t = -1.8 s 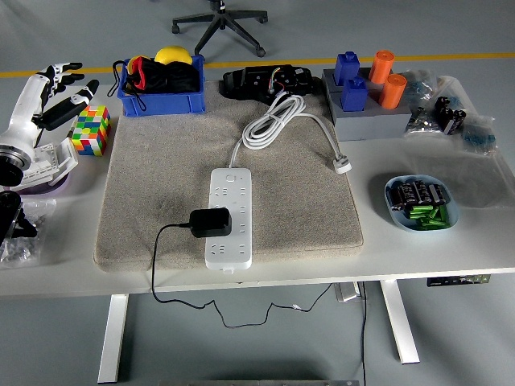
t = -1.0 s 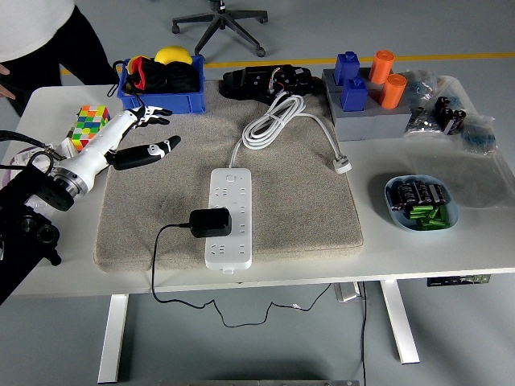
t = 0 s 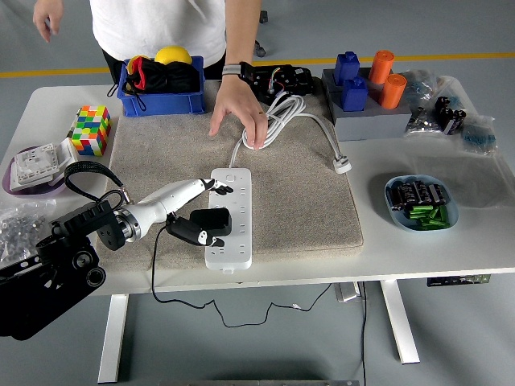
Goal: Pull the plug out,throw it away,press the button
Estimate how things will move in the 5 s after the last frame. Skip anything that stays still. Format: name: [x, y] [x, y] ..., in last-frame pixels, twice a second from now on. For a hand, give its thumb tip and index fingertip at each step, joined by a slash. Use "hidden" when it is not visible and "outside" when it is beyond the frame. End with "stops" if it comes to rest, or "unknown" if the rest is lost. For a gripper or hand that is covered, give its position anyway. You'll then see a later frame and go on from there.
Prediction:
black power adapter plug: [210, 223] [210, 223] [212, 222] [213, 220] [202, 191] [187, 186] [174, 182] [171, 181] [171, 181] hidden hidden
white and black robot hand: [223, 244]/[233, 191] [214, 244]/[232, 199] [220, 237]/[229, 207] [221, 234]/[230, 203] [211, 205]/[218, 174] [197, 198]/[201, 169] [185, 192]/[185, 161] [191, 186]/[189, 139] [225, 173]/[225, 128] [227, 175]/[236, 163] [225, 177]/[238, 177]
human hand on the left: [55, 33]/[48, 42] [101, 5]/[93, 10] [109, 11]/[100, 16] [109, 15]/[97, 20] [110, 19]/[101, 24] [113, 24]/[104, 29] [116, 28]/[108, 33] [119, 29]/[110, 36] [121, 31]/[113, 38] [122, 32]/[114, 39] [124, 33]/[115, 41]
human hand on the right: [212, 134]/[250, 146] [206, 170]/[254, 186] [209, 173]/[254, 186] [211, 174]/[254, 187] [215, 170]/[254, 187] [221, 168]/[255, 184] [226, 166]/[255, 181] stops

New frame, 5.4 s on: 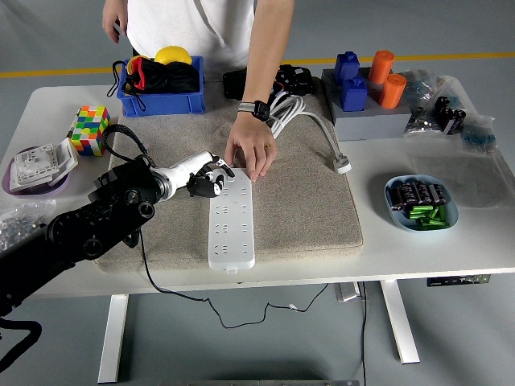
white and black robot hand: [221, 176]/[233, 176] [220, 180]/[232, 179] [223, 179]/[234, 178] [206, 134]/[219, 131] [153, 133]/[149, 111] [113, 129]/[96, 113] [94, 129]/[77, 112] [88, 125]/[69, 108] [84, 117]/[65, 99] [86, 110]/[67, 92] [89, 108]/[71, 89]
human hand on the left: [126, 35]/[117, 43] [126, 36]/[117, 44] [127, 36]/[118, 44] [122, 31]/[116, 40] outside [96, 17]/[87, 22] outside outside outside outside outside
human hand on the right: [227, 166]/[253, 181] [226, 166]/[253, 180] [227, 166]/[253, 180] [226, 167]/[251, 179] [233, 93]/[257, 99] outside outside outside outside outside outside

